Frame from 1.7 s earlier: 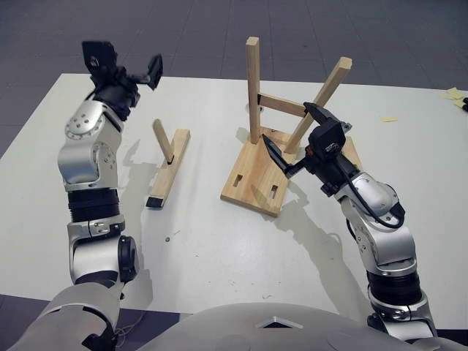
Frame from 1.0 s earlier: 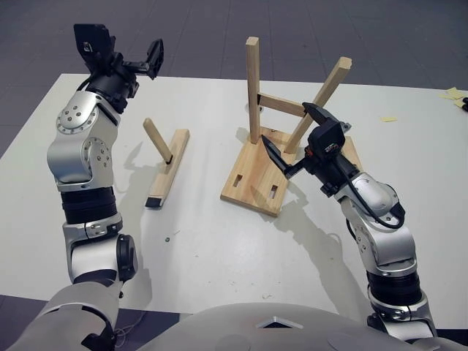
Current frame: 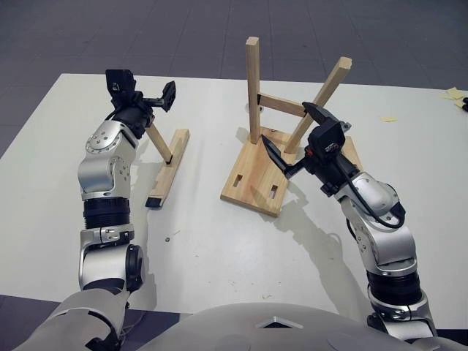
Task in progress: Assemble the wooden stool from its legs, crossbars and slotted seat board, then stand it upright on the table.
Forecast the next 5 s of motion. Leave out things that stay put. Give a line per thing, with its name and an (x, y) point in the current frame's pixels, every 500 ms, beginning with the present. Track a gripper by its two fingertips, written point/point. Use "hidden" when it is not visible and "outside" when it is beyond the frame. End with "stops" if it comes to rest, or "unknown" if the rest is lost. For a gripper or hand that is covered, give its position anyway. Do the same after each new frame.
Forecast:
wooden stool leg with taped end: (169, 168) (169, 168) (169, 168) (169, 168) (169, 168) (169, 170) (169, 171) (169, 171) (174, 169) (186, 94) (305, 42)
short wooden crossbar: (158, 141) (162, 142) (163, 142) (161, 142) (160, 142) (160, 144) (160, 145) (160, 145) (166, 144) (169, 67) (292, 18)
left gripper: (129, 77)/(174, 81) (129, 71)/(175, 75) (127, 63)/(175, 67) (127, 61)/(175, 65) (130, 72)/(175, 75) (102, 30)/(162, 32) (121, 93)/(171, 104) (150, 169)/(179, 182) (154, 178)/(175, 187) (163, 113)/(182, 123) (253, 54)/(267, 85)
right gripper: (261, 135)/(303, 103) (261, 135)/(302, 103) (261, 135)/(302, 103) (262, 135)/(302, 104) (262, 135)/(303, 104) (260, 142)/(299, 111) (262, 148)/(301, 118) (265, 148)/(304, 118) (266, 146)/(305, 116) (283, 105)/(325, 83) (342, 0)/(377, 0)

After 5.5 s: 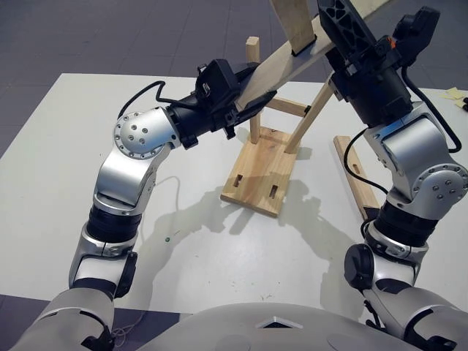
wooden stool leg with taped end: (307, 53) (321, 64) (340, 93) (356, 126) (323, 169) (348, 144) (354, 129) (352, 121) (350, 113) (345, 114) (340, 117)
short wooden crossbar: (292, 20) (290, 45) (313, 86) (332, 135) (301, 178) (318, 153) (322, 138) (320, 129) (318, 120) (313, 118) (308, 119)
slotted seat board with two braced legs: (274, 138) (274, 138) (274, 138) (274, 138) (281, 131) (289, 112) stops
left gripper: (260, 64)/(276, 91) (263, 81)/(277, 110) (228, 126)/(244, 157) (204, 163)/(220, 197) (219, 150)/(235, 186) (212, 141)/(231, 174) (212, 141)/(232, 174) (215, 142)/(234, 175) stops
right gripper: (323, 0)/(358, 0) (336, 3)/(362, 15) (352, 41)/(374, 51) (362, 83)/(380, 90) (320, 134)/(340, 135) (344, 111)/(362, 110) (351, 95)/(369, 94) (350, 87)/(368, 86) (349, 78)/(367, 78) (345, 79)/(363, 80) (341, 84)/(360, 84)

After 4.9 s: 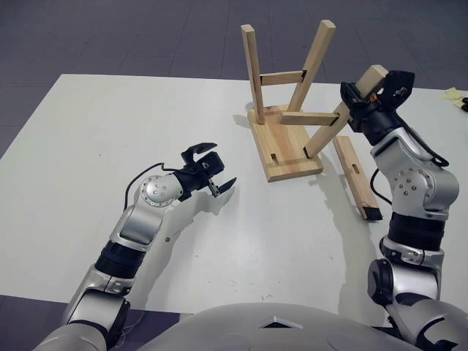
slotted seat board with two braced legs: (287, 110) (290, 112) (293, 111) (297, 108) (297, 108) (298, 107) (298, 107) (298, 107) (297, 107) stops
right gripper: (341, 83)/(361, 83) (341, 87)/(360, 88) (342, 90)/(361, 91) (346, 88)/(364, 90) (344, 90)/(371, 88) (374, 18)/(404, 30) (380, 0)/(431, 0) outside outside outside (384, 131)/(426, 135)

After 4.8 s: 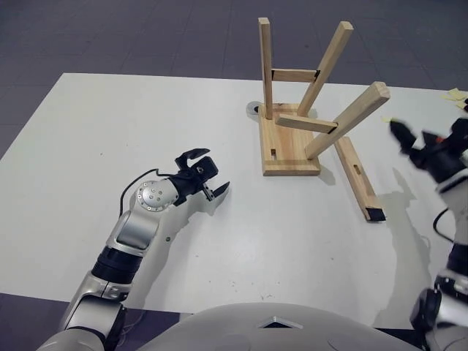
wooden stool leg with taped end: (345, 121) (343, 121) (342, 121) (344, 121) (345, 121) (345, 121) (345, 121) (345, 121) (341, 123) (317, 130) (290, 138)
short wooden crossbar: (306, 124) (304, 124) (303, 124) (304, 124) (306, 124) (306, 124) (306, 124) (306, 124) (301, 124) (278, 126) (254, 126)
slotted seat board with two braced legs: (295, 107) (293, 107) (292, 107) (293, 107) (295, 107) (295, 107) (295, 107) (295, 107) (293, 107) (283, 110) (274, 113)
slotted wooden stool leg: (359, 178) (358, 172) (356, 166) (351, 73) (329, 17) (284, 49) (265, 61) (233, 53) (191, 51) (193, 83) (195, 89)
left gripper: (210, 151)/(230, 182) (208, 146)/(229, 177) (206, 142)/(228, 173) (195, 60)/(236, 74) (195, 0)/(245, 0) (215, 0)/(253, 0) (220, 0)/(252, 0) (186, 0)/(215, 0) (149, 8)/(175, 8) (171, 40)/(194, 42) (174, 47)/(195, 49)
right gripper: (391, 121)/(439, 126) (372, 147)/(408, 149) (353, 172)/(377, 172) (330, 76)/(364, 76) (305, 22)/(345, 17) (278, 78)/(309, 60) (266, 98)/(295, 75) (314, 56)/(359, 42) (372, 17)/(434, 16) (341, 77)/(391, 69) (320, 59)/(362, 41)

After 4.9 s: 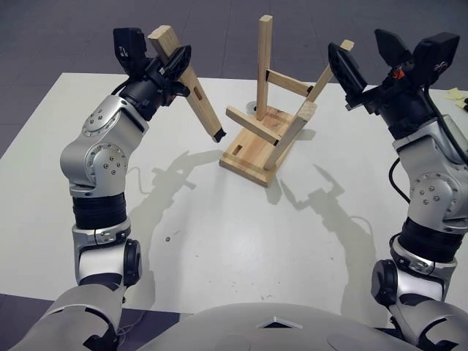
slotted wooden stool leg: (189, 86) (218, 102) (217, 100) (212, 101) (206, 102) (213, 110) (214, 111) (218, 112) stops
left gripper: (168, 44)/(190, 46) (196, 59)/(216, 62) (197, 56)/(217, 59) (190, 58)/(211, 61) (184, 61)/(205, 64) (190, 70)/(211, 73) (191, 70)/(211, 73) (199, 73)/(219, 76) (209, 77)/(229, 80) (207, 77)/(227, 81) (205, 77)/(226, 81)
right gripper: (330, 43)/(376, 29) (283, 121)/(306, 86) (295, 122)/(310, 102) (295, 124)/(309, 106) (295, 126)/(309, 109) (294, 126)/(307, 109) (292, 126)/(305, 109) (291, 125)/(304, 109) (289, 125)/(303, 109) (287, 126)/(300, 109) (283, 133)/(302, 112)

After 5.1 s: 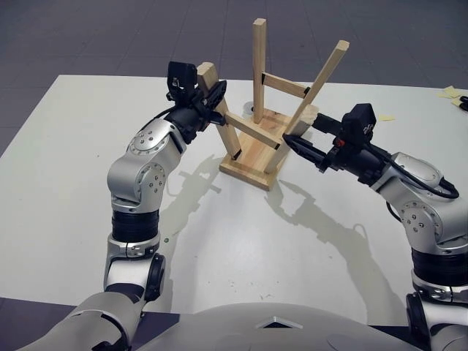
wooden stool leg with taped end: (290, 141) (288, 140) (289, 141) (293, 150) (296, 157) (300, 160) (303, 164) stops
short wooden crossbar: (253, 131) (251, 129) (252, 131) (256, 139) (261, 145) (264, 148) stops
slotted seat board with two braced legs: (271, 117) (269, 116) (270, 117) (278, 124) (285, 130) (288, 131) stops
slotted wooden stool leg: (220, 114) (219, 113) (220, 113) (227, 117) (232, 121) (235, 123) (235, 127) stops
left gripper: (205, 77)/(226, 80) (205, 76)/(226, 80) (206, 78)/(227, 82) (215, 82)/(236, 87) (222, 86)/(243, 91) (226, 88)/(247, 94) (225, 93)/(248, 99) (220, 95)/(246, 101) (210, 75)/(246, 81) (191, 0)/(256, 0) (208, 0)/(269, 0)
right gripper: (282, 135)/(303, 113) (362, 0)/(409, 0) (257, 67)/(284, 31) (247, 101)/(267, 68) (238, 129)/(255, 98) (310, 52)/(346, 39) (363, 0)/(412, 0) (359, 0)/(409, 0) (348, 0)/(396, 0) (338, 3)/(379, 2) (320, 15)/(358, 8)

